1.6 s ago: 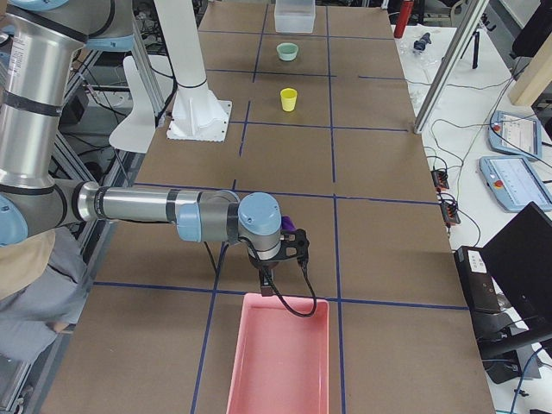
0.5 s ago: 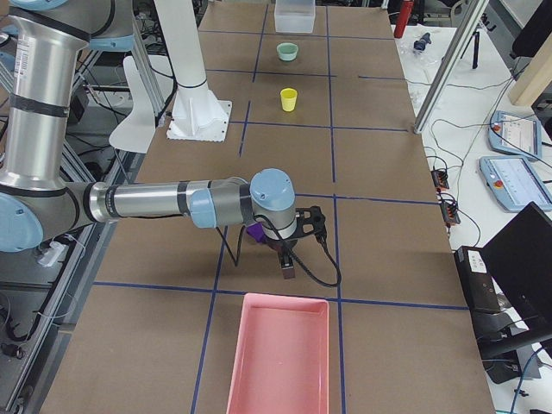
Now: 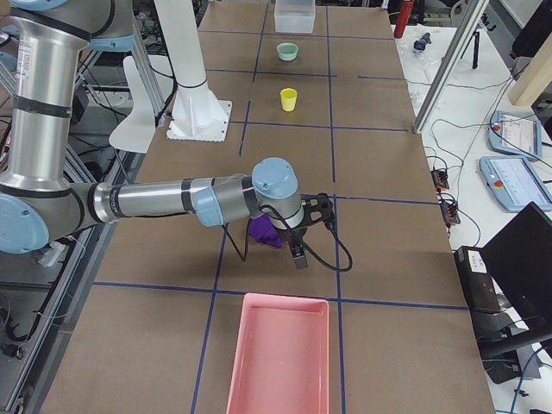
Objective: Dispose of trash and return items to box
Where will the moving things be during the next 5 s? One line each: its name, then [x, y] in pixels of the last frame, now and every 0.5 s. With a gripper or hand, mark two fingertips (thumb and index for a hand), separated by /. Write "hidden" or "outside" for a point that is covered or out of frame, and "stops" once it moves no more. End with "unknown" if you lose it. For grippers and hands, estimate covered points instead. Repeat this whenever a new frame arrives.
yellow cup: [289, 99] [289, 99] [289, 99] [289, 99] [289, 99] [289, 99] [296, 80] [309, 45] [314, 20] [303, 13] [292, 7]
robot's left gripper: outside [323, 15]/[316, 19] [303, 43]/[300, 47] [288, 70]/[291, 77] [287, 83]/[291, 90] [287, 92]/[289, 95] [292, 84]/[292, 84] [311, 47]/[311, 47] [318, 5]/[318, 5] outside outside

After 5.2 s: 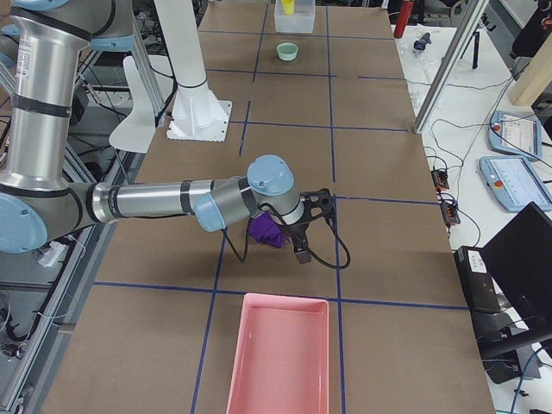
yellow cup: [288, 4] [286, 11] [283, 17] stops
purple cloth: [270, 229] [270, 229] [270, 229] [270, 229] [270, 229] [270, 229] [270, 228] [271, 228] [274, 236] [282, 261] [283, 289]
robot's left gripper: [290, 3]/[290, 3] [286, 8]/[286, 9] [285, 12]/[284, 13] [288, 11]/[283, 14] [302, 4]/[293, 10] [312, 0]/[302, 7] outside/[306, 6] outside/[306, 5] outside/[306, 5] outside/[309, 1] outside
robot's right gripper: [302, 229]/[308, 258] [302, 229]/[308, 258] [303, 229]/[308, 258] [303, 227]/[309, 255] [306, 202]/[312, 228] [292, 201]/[296, 224] [283, 217]/[288, 236] [281, 229]/[283, 236] [286, 227]/[287, 229] [298, 250]/[299, 252] [301, 286]/[302, 288]

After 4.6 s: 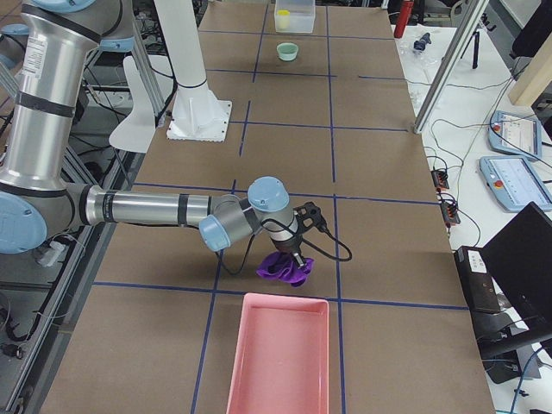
pale green bowl: [287, 52] [287, 52] [287, 52] [287, 52] [287, 52] [287, 52] [288, 43] [288, 33] [289, 23] [293, 11] [298, 5]
purple cloth: [285, 268] [283, 297] [281, 326] [280, 348] stops
human hand: outside outside outside outside outside [16, 351]/[14, 365] [37, 323]/[34, 334] [64, 287]/[59, 296] [91, 252]/[84, 258] [92, 209]/[85, 214] [87, 169]/[80, 177]
robot's left gripper: outside/[311, 0] outside outside/[318, 4] [316, 12]/[311, 20] [302, 33]/[298, 39] [295, 46]/[293, 50] [293, 51]/[293, 51] [288, 44]/[288, 44] [293, 23]/[293, 23] [301, 5]/[300, 5] [303, 2]/[303, 2]
robot's right gripper: [299, 261]/[300, 262] [298, 300]/[299, 302] [296, 297]/[304, 318] [309, 247]/[315, 277] [306, 244]/[312, 274] [302, 246]/[308, 276] [300, 247]/[306, 277] [300, 247]/[306, 277] [299, 248]/[305, 278] stops

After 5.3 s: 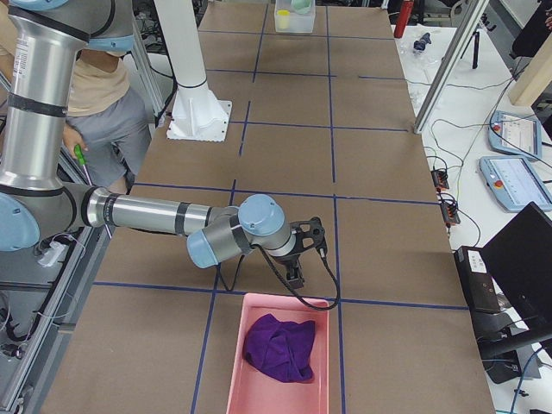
pale green bowl: [301, 6] [300, 12] [298, 19] stops
human hand: [85, 149]/[77, 159] [107, 146]/[98, 154] [129, 143]/[120, 150] [139, 142]/[130, 149] stops
robot's left gripper: [306, 1]/[306, 1] outside/[304, 3] outside/[309, 0] outside/[301, 2] outside/[294, 1] stops
robot's right gripper: [296, 250]/[302, 280] [296, 250]/[301, 280] [298, 248]/[302, 278] [291, 248]/[294, 277] [279, 258]/[278, 287] [278, 261]/[279, 290] [275, 265]/[280, 294] [281, 261]/[285, 290] stops

